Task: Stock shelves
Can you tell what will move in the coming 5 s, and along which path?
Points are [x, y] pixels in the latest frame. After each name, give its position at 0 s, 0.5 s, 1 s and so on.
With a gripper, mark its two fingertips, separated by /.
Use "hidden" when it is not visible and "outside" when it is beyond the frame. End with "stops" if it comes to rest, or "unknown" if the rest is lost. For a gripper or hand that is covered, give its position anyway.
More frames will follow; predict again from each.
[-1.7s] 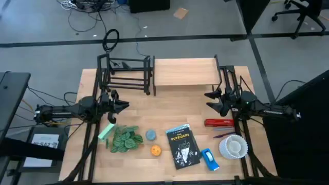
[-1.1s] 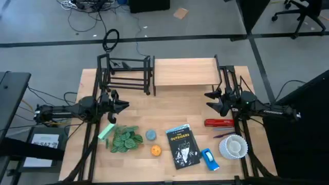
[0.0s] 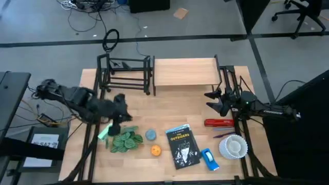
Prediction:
green potted plant: [126, 139] [126, 139] [126, 139] [126, 139] [127, 138] [130, 136] [130, 137] [130, 137] [132, 137] stops
left gripper: [132, 117]/[132, 120] [114, 150]/[108, 159] [110, 151]/[112, 160] [108, 146]/[119, 158] [111, 137]/[127, 151] [113, 134]/[129, 151] [113, 134]/[129, 152] [113, 134]/[128, 154] [113, 134]/[130, 158] [114, 134]/[132, 162] [116, 132]/[129, 152]

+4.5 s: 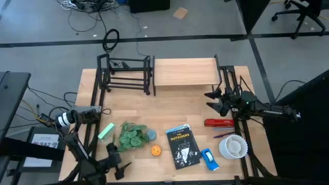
green potted plant: [133, 137] [133, 137] [134, 136] [137, 138] [138, 137] [139, 136] [142, 135] [148, 138] [153, 142] [156, 145] [158, 145]
small round orange ornament: [156, 150] [156, 150] [156, 150] [156, 150] [156, 150] [156, 150] [156, 150] [158, 151] [160, 153] [162, 154] [164, 156]
left gripper: [114, 134]/[132, 162] [116, 132]/[129, 152] [119, 129]/[132, 147] [117, 136]/[133, 162] [120, 131]/[131, 153] [125, 128]/[135, 151] [130, 125]/[139, 148] [138, 127]/[143, 151] [145, 130]/[145, 153] [150, 133]/[148, 154] [154, 137]/[152, 152]

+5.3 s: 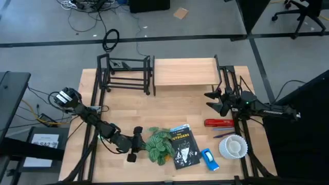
green potted plant: [160, 145] [160, 145] [161, 145] [165, 132] [171, 110] [178, 88] [178, 66] [185, 65] [186, 65] [185, 65] [172, 69]
left gripper: [157, 140]/[155, 151] [159, 141]/[157, 152] [161, 141]/[159, 152] [166, 129]/[164, 140] [173, 109]/[172, 120] [180, 88]/[179, 100] [180, 66]/[181, 75] [185, 66]/[187, 75] [186, 66]/[188, 75] [185, 65]/[187, 75] [171, 69]/[174, 79]

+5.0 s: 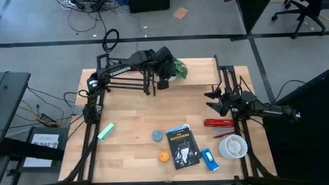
green potted plant: [172, 69] [170, 65] [169, 65] [167, 65] stops
left gripper: [171, 69]/[174, 79] [168, 65]/[171, 75] [167, 65]/[170, 74] [165, 64]/[168, 75] [163, 64]/[166, 77] [161, 63]/[163, 78] [160, 85]/[161, 99] [158, 113]/[159, 124] [157, 141]/[156, 149] [157, 140]/[156, 147] [154, 143]/[153, 150]
right gripper: [204, 94]/[206, 103] [204, 94]/[206, 103] [204, 94]/[206, 103] [204, 94]/[206, 103] [204, 94]/[206, 103] [204, 94]/[206, 103] [205, 93]/[207, 102] [205, 92]/[209, 99] [206, 90]/[210, 97] [196, 111]/[203, 125] [208, 137]/[210, 150]

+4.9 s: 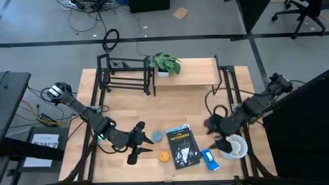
white pen holder: [233, 147] [233, 147] [233, 146] [233, 146] [229, 143] [224, 139] [204, 124] [194, 81] [188, 67] stops
left gripper: [154, 143]/[153, 151] [155, 141]/[154, 149] [155, 141]/[154, 149] [155, 141]/[154, 149] [155, 141]/[154, 149] [155, 142]/[154, 149] [155, 142]/[154, 149] [156, 140]/[155, 147] [157, 137]/[157, 145] stops
right gripper: [207, 134]/[209, 148] [212, 150]/[216, 159] [218, 149]/[221, 156] [223, 148]/[225, 153] [222, 145]/[224, 149] [217, 142]/[218, 146] [198, 126]/[199, 129] [189, 79]/[189, 82] [184, 63]/[184, 67] [182, 61]/[182, 65] [180, 59]/[182, 66]

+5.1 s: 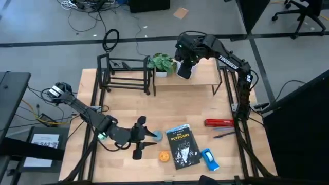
blue tape dispenser: [210, 159] [210, 159] [210, 159] [210, 159] [210, 159] [210, 159] [210, 159] [212, 153] [215, 137] [214, 90] [210, 70]
right gripper: [179, 59]/[182, 66] [184, 62]/[185, 72] [199, 105]/[198, 114] [211, 138]/[211, 150] [219, 154]/[215, 166] [217, 156]/[211, 166] [215, 159]/[207, 166] [217, 153]/[209, 159] [220, 137]/[212, 142] [219, 89]/[210, 94] [214, 68]/[206, 74]

